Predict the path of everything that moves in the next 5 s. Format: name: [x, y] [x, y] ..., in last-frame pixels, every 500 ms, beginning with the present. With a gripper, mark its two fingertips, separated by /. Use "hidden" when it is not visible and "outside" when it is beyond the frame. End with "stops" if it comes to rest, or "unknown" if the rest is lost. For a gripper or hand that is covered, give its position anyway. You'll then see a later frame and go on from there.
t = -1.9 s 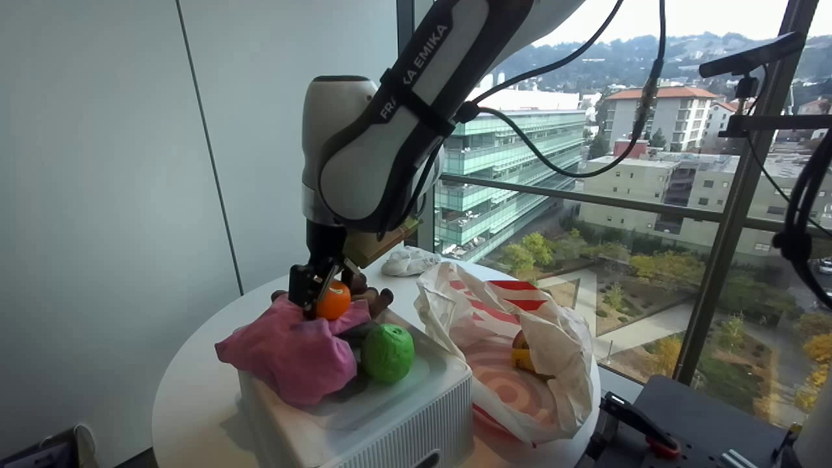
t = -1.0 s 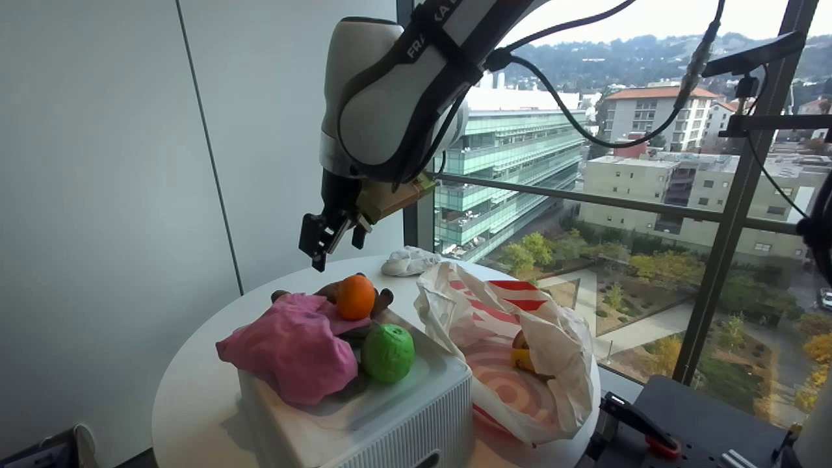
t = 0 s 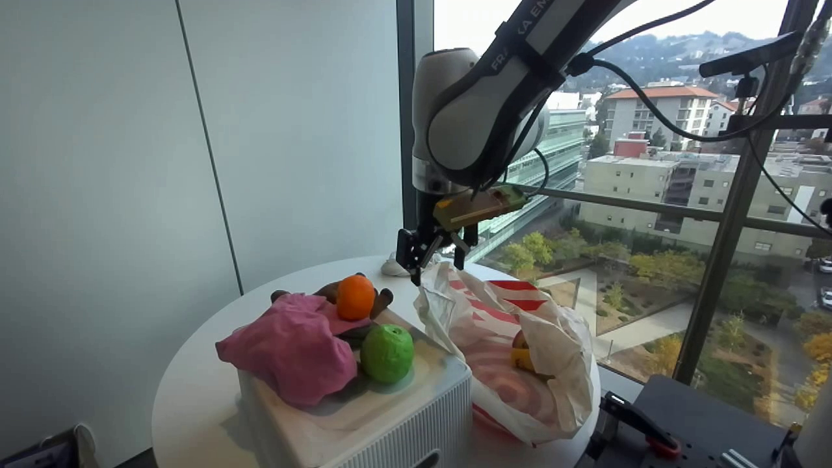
yellow tub with orange lid: [526, 360] [526, 360] [526, 360] [527, 362] [528, 364] [530, 366] [530, 367] [530, 365] [523, 345] [512, 322] [474, 295]
gripper: [456, 267]/[417, 283] [518, 331]/[473, 343] [526, 364]/[481, 370] [542, 360]/[501, 370] [539, 368]/[498, 374] [541, 362]/[500, 368] [541, 359]/[501, 364] [535, 356]/[508, 359] [529, 346]/[504, 348] [525, 320]/[498, 323] [486, 295]/[461, 298]

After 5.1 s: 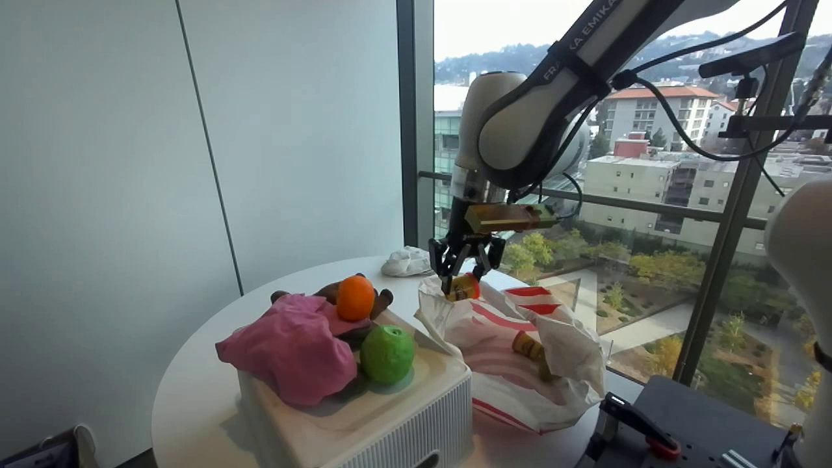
yellow tub with orange lid: [462, 287] [426, 257] [386, 261] [335, 282] [315, 298] [317, 305] [322, 310] stops
gripper: [472, 287]/[447, 291] [436, 254]/[413, 257] [397, 260]/[376, 263] [344, 276]/[323, 287] [322, 292]/[301, 307] [319, 299]/[294, 317] [315, 277]/[278, 299] [392, 257]/[356, 271] [486, 268]/[446, 281] [522, 318]/[478, 330] [530, 343]/[489, 352]

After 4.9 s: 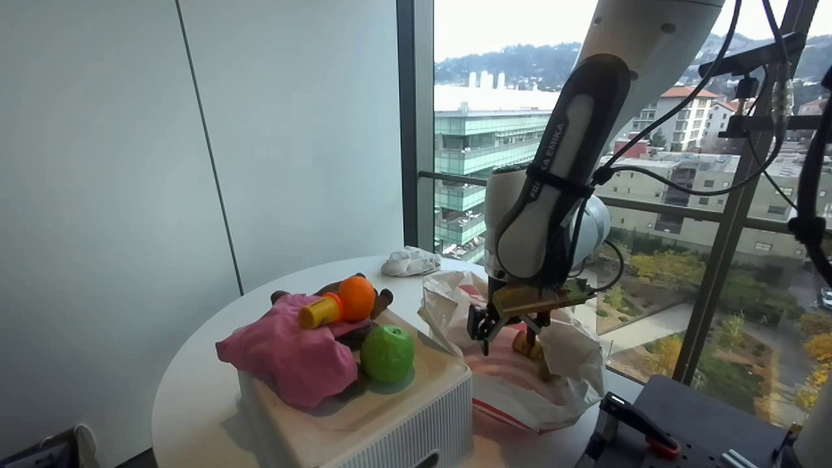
yellow tub with purple lid: [528, 346] [528, 346] [528, 346] [527, 344] [526, 342] [528, 339] [530, 341] [531, 344] [531, 348] [526, 346] [517, 326]
green pear: [549, 368] [549, 368] [547, 364] [544, 363] [541, 361] [541, 360] [546, 352] [542, 345] [542, 348] [541, 355] [541, 358]
white and red plastic bag: [515, 351] [516, 351] [517, 350] [518, 345] [519, 341] stops
gripper: [527, 344]/[485, 352] [541, 332]/[501, 341] [541, 341]/[502, 349] [539, 339]/[507, 344] [529, 333]/[514, 335] [532, 336]/[520, 337] [547, 335]/[514, 340] [554, 336]/[517, 342] [548, 343]/[516, 347] [538, 340]/[515, 341] [519, 336]/[495, 339]

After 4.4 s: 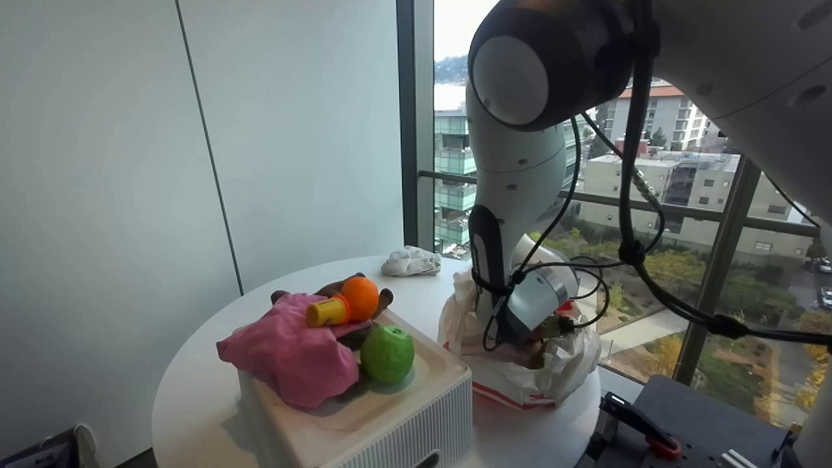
orange fruit: [360, 299] hidden hidden hidden hidden hidden [411, 328] stops
yellow tub with purple lid: [528, 350] [519, 330] [510, 311] [498, 293] [440, 297] [383, 301] [341, 313] [347, 337] [351, 343] stops
round green fruit: [387, 354] [387, 354] [387, 354] [387, 354] [387, 354] [387, 354] [387, 354] [398, 354] [409, 354] stops
gripper: [540, 341]/[516, 342] [520, 335]/[498, 338] [534, 329]/[510, 338] [520, 284]/[497, 295] [450, 272]/[428, 282] [385, 292]/[362, 302] [360, 305]/[338, 315] [364, 327]/[334, 344] [376, 305]/[340, 321] [440, 279]/[402, 287] [501, 284]/[458, 284]

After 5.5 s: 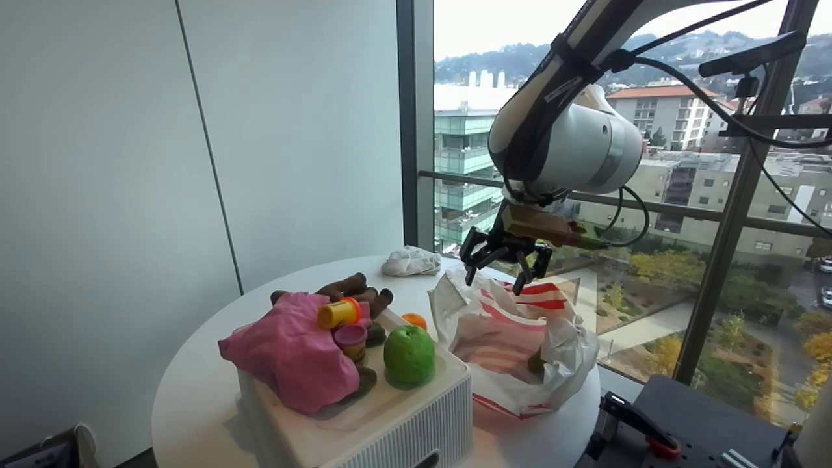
green pear: [541, 363] [541, 363] [541, 363] [541, 359] [543, 352] [542, 351] [539, 349] [534, 342] [534, 338] stops
gripper: [514, 292]/[470, 284] [523, 331]/[479, 323] [518, 356]/[475, 351] [542, 366]/[500, 364] [556, 359]/[513, 356] [558, 356]/[516, 356] [555, 353]/[522, 354] [536, 349]/[526, 349] [525, 332]/[519, 332] [539, 330]/[509, 331] [550, 327]/[512, 330]

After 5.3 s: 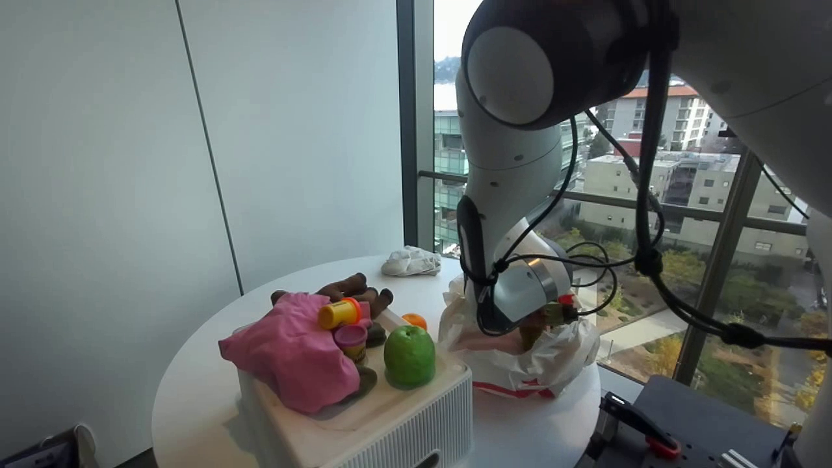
green pear: [532, 331] [529, 331] [520, 328] [510, 322] [505, 316] [508, 301] [482, 266] [415, 264] [359, 277] [345, 278] [334, 278]
gripper: [550, 326]/[512, 328] [547, 332]/[512, 334] [543, 334]/[517, 336] [528, 330]/[501, 332] [521, 322]/[491, 325] [531, 312]/[500, 319] [505, 265]/[477, 268] [428, 278]/[402, 281] [373, 281]/[347, 289] [353, 276]/[328, 287] [338, 275]/[313, 287]

